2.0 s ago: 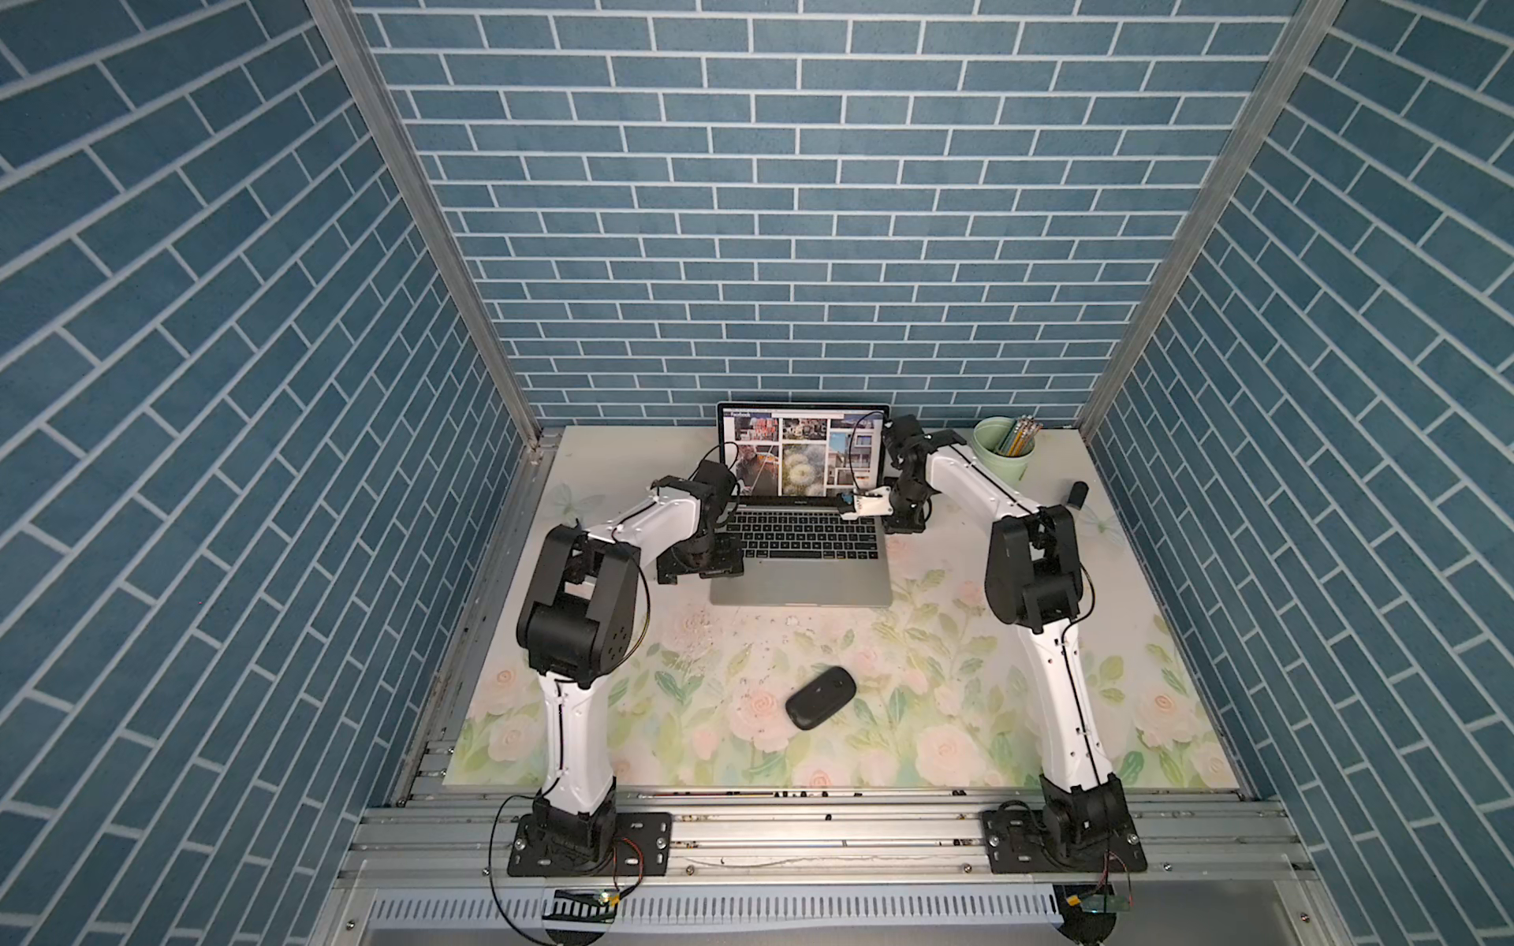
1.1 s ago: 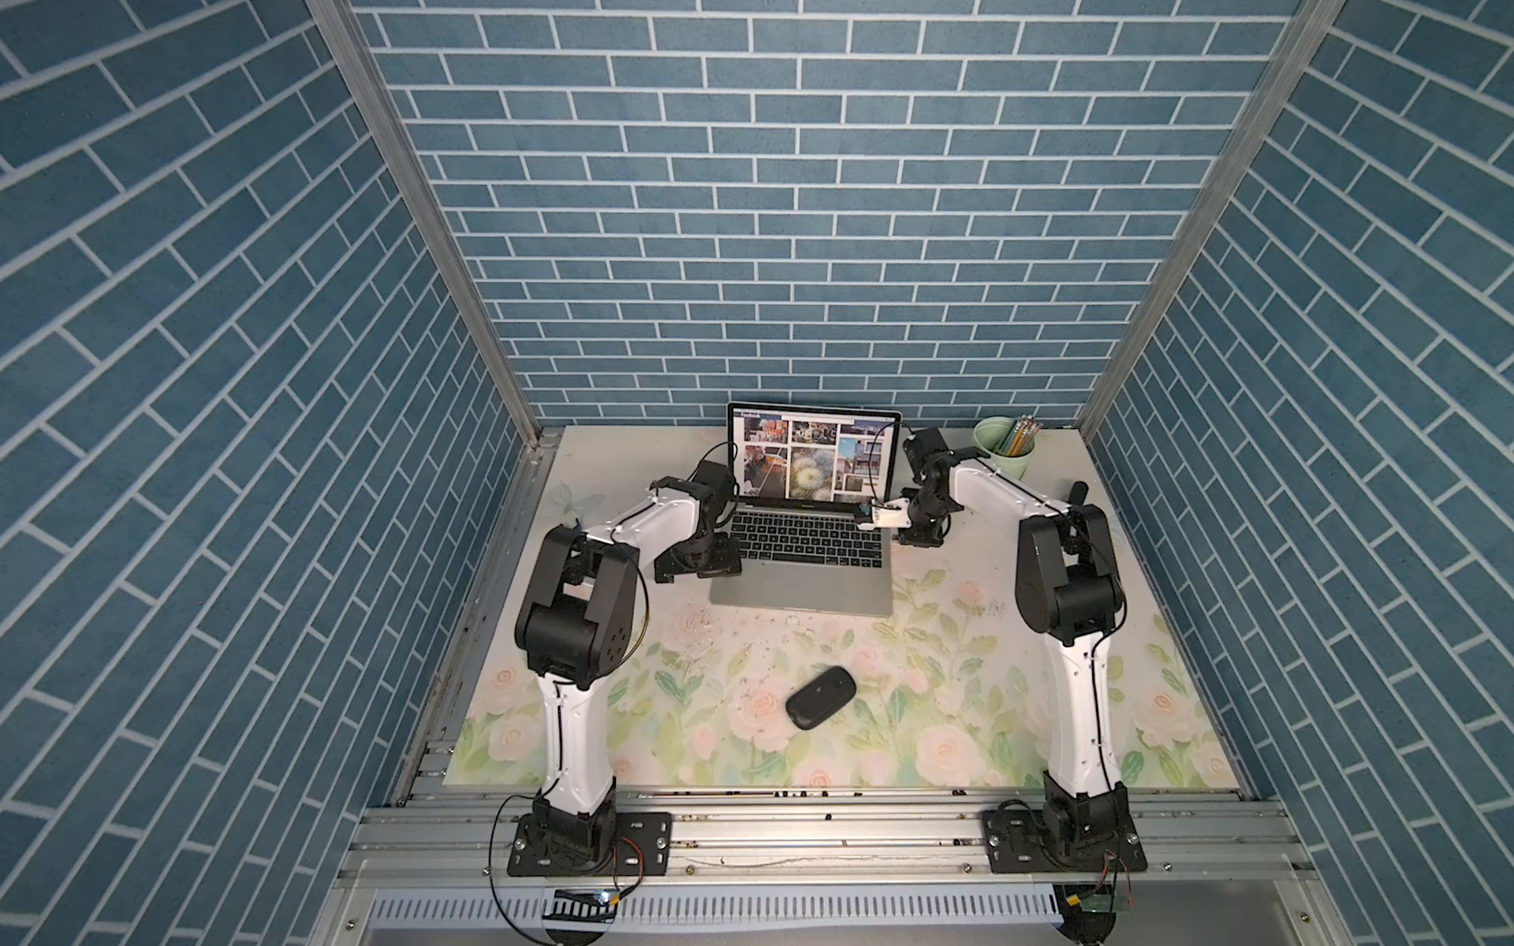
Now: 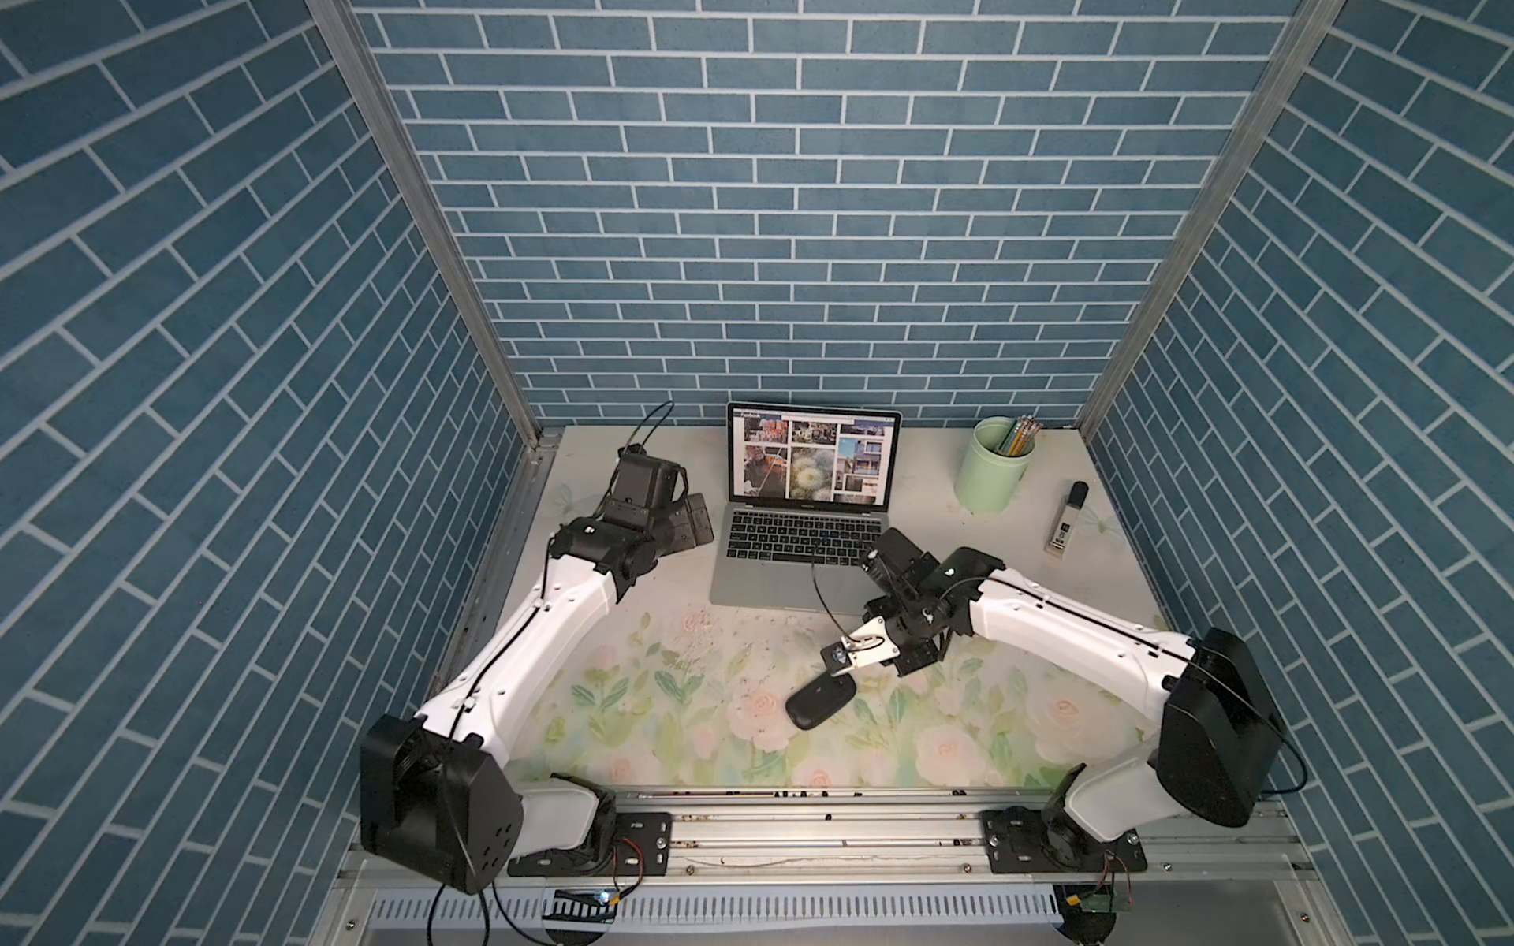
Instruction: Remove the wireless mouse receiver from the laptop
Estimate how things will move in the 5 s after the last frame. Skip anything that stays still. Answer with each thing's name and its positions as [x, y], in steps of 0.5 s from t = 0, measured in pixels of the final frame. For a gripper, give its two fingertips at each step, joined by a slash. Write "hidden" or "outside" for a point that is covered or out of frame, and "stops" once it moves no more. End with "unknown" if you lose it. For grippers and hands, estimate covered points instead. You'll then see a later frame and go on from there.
robot's right gripper: [879, 657]/[875, 649] [861, 683]/[855, 676] [844, 675]/[839, 668] stops

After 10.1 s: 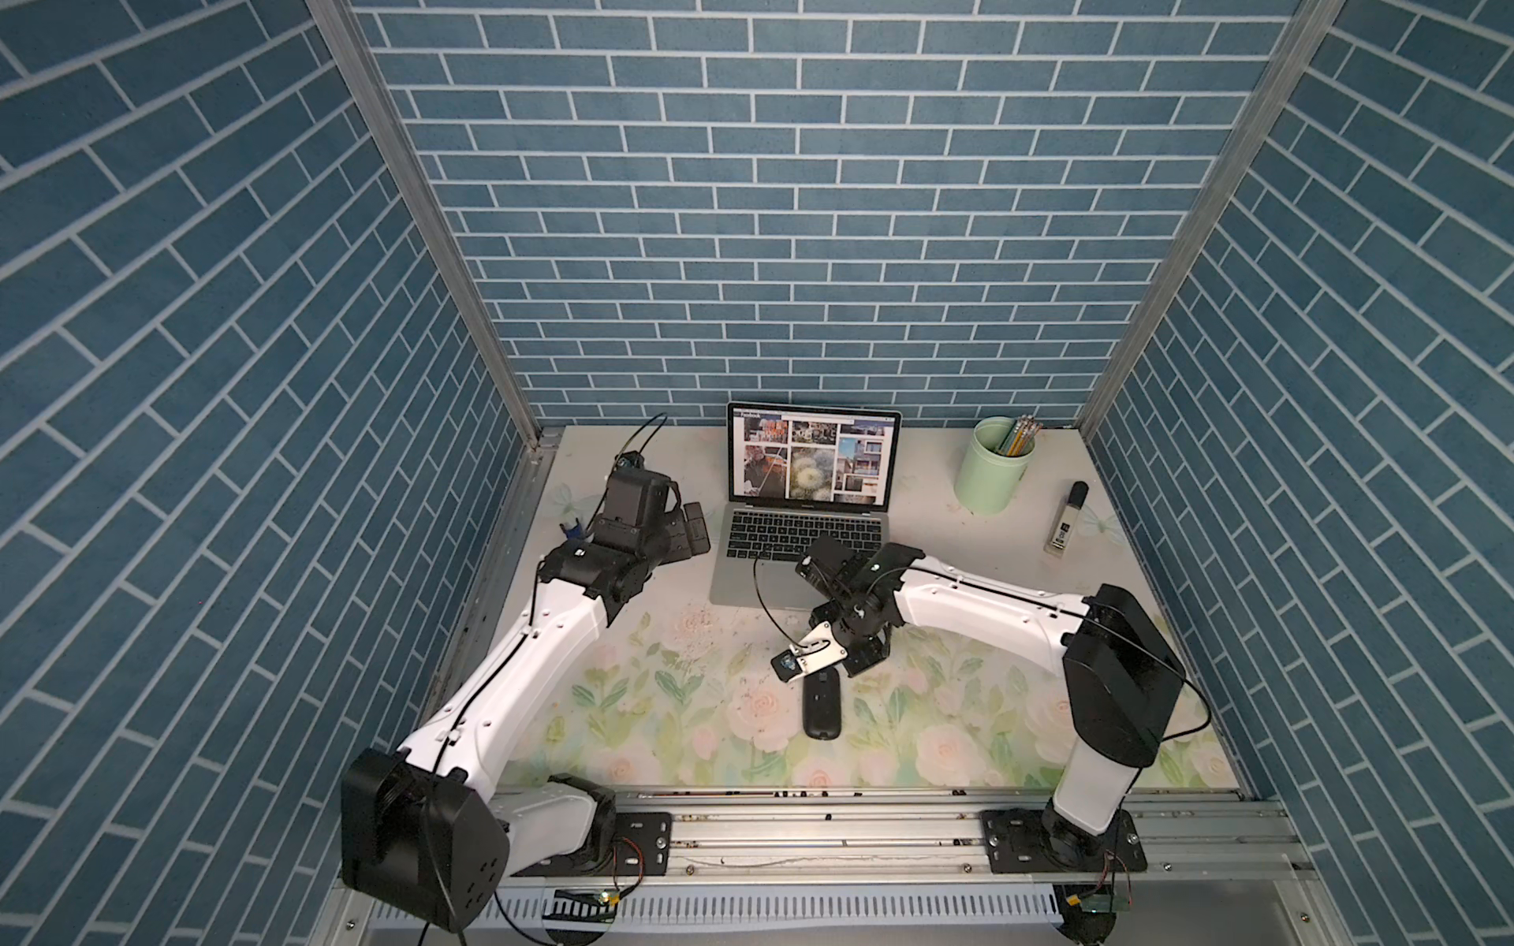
robot's left gripper: [636, 534]/[698, 520] [662, 555]/[722, 542] [750, 646]/[813, 641] [799, 698]/[864, 690] [798, 712]/[859, 699] [796, 717]/[849, 706] [799, 719]/[845, 713] [800, 720]/[841, 716] [799, 707]/[838, 711] [800, 677]/[836, 699] [802, 670]/[835, 695]
robot's right gripper: [832, 660]/[832, 660] [870, 602]/[870, 597] [910, 507]/[929, 491] [956, 484]/[1007, 465] [945, 504]/[994, 483] [942, 505]/[990, 483] [942, 505]/[990, 484] [942, 505]/[990, 484] [945, 504]/[993, 484] [958, 516]/[1005, 498] [971, 555]/[1015, 539]

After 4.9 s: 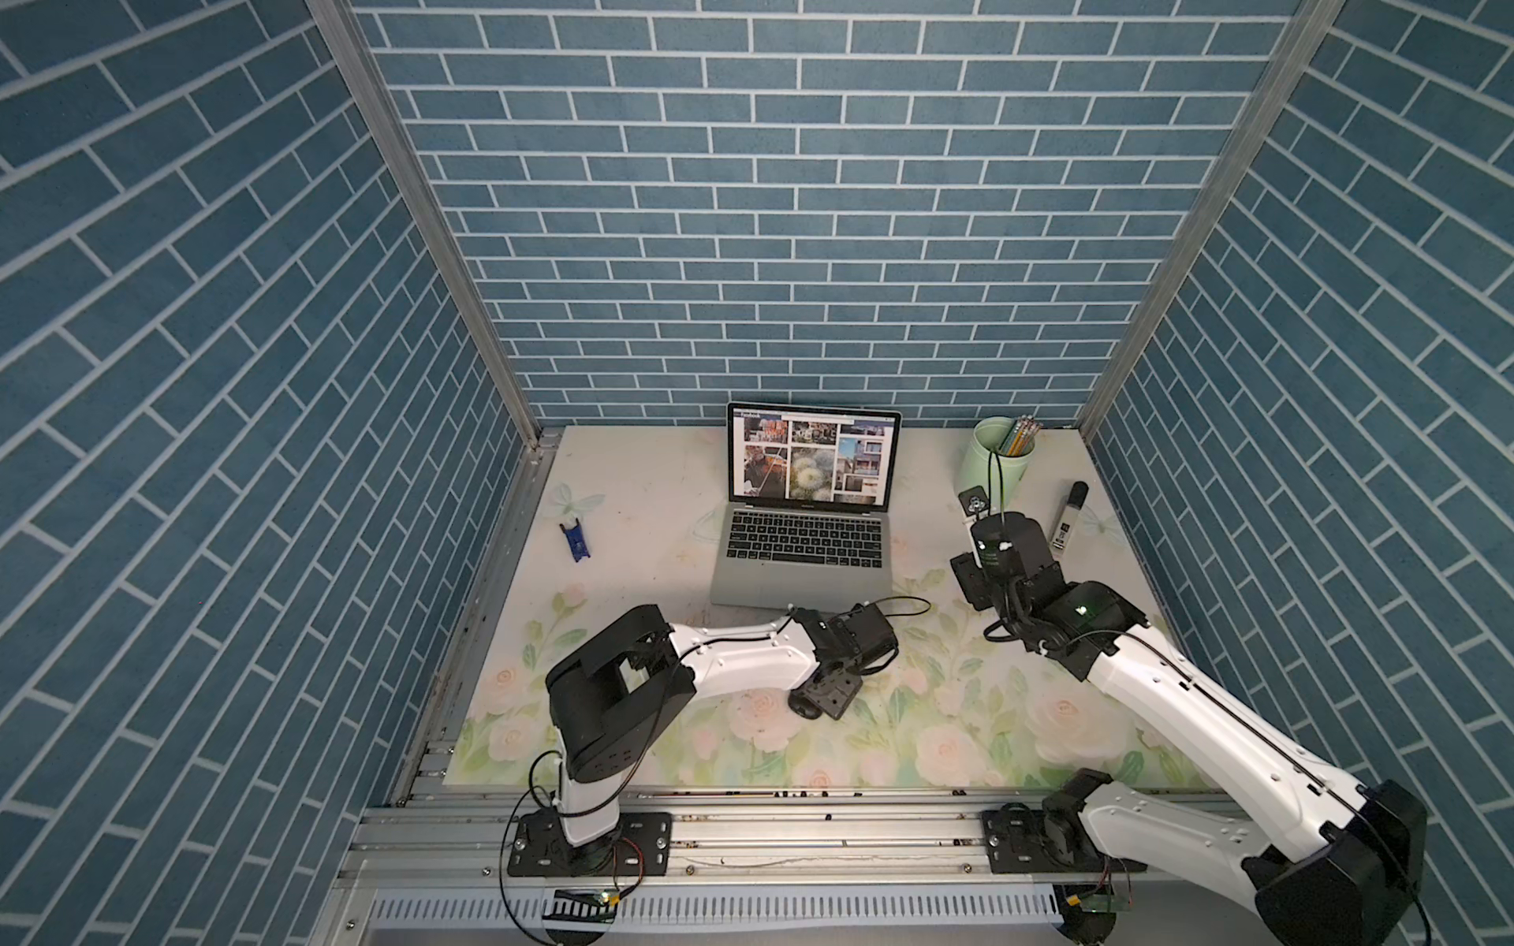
black wireless mouse: [823, 688] [829, 685] [841, 674] [863, 664] stops
robot's left gripper: [801, 669]/[835, 696] [814, 667]/[842, 694] [836, 654]/[852, 689] [865, 648]/[873, 687] [870, 641]/[880, 687] [835, 598]/[856, 660] [816, 631]/[845, 682] [839, 612]/[866, 658] [855, 581]/[860, 643] [861, 631]/[848, 687] [867, 638]/[852, 690]
robot's right gripper: [970, 555]/[1015, 539] [974, 554]/[1019, 539] [993, 552]/[1039, 541] [999, 554]/[1044, 545] [997, 555]/[1041, 546] [1000, 550]/[1045, 541] [963, 580]/[979, 577] [930, 631]/[930, 631] [942, 563]/[942, 563] [982, 550]/[982, 550] [987, 556]/[987, 556]

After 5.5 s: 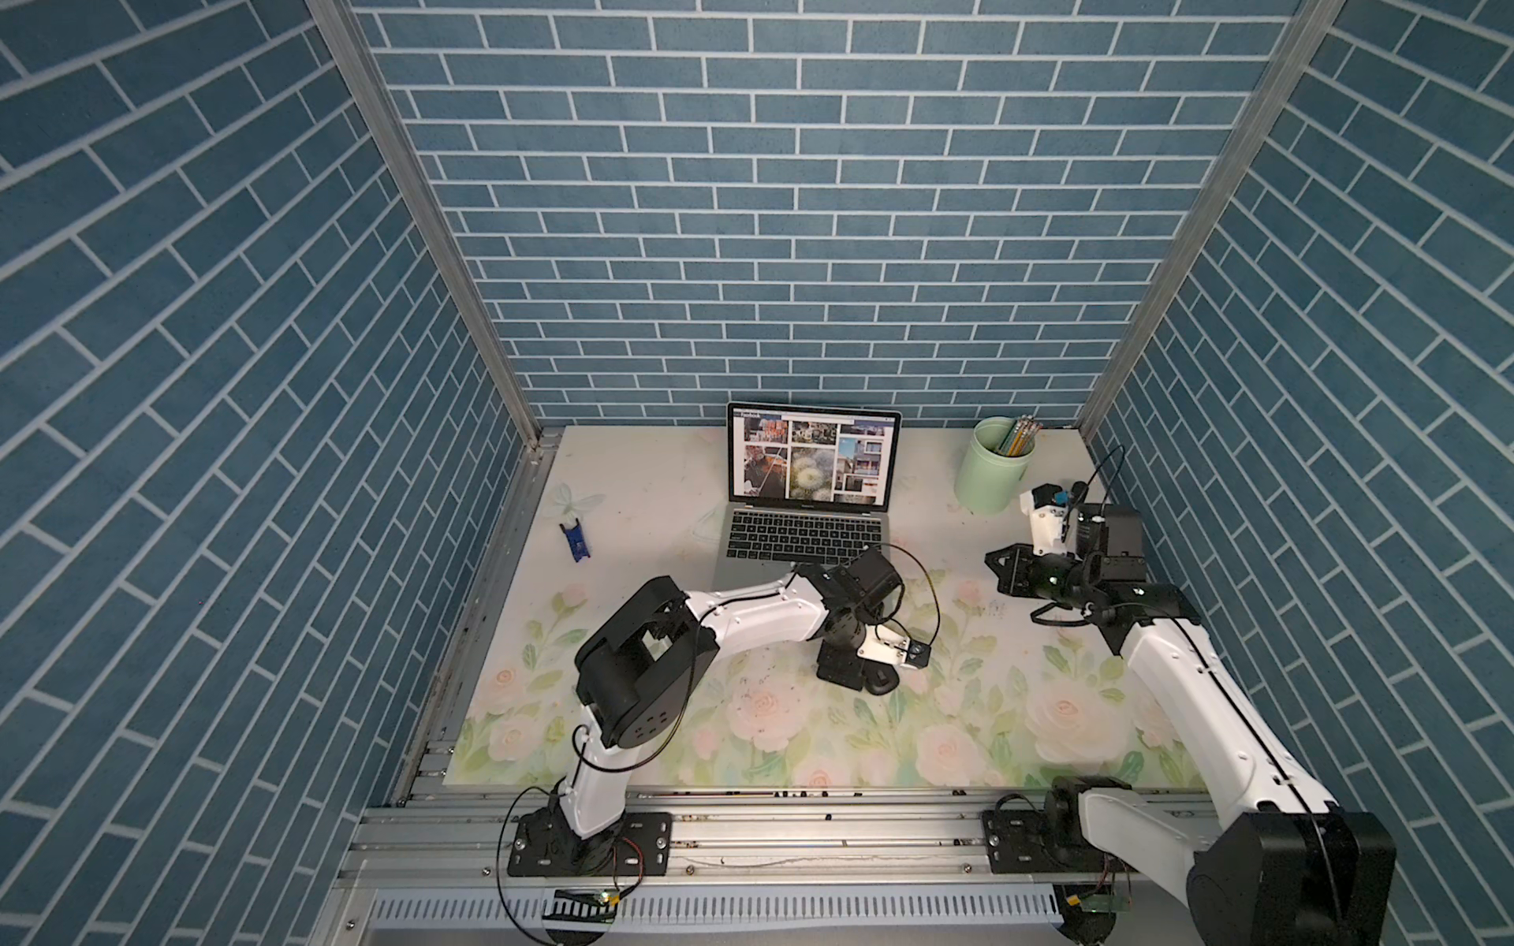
robot's right gripper: [989, 558]/[989, 558] [990, 562]/[990, 562] [976, 599]/[976, 599] [950, 637]/[950, 637] [919, 650]/[919, 650] [903, 662]/[903, 662] [894, 654]/[894, 654] stops

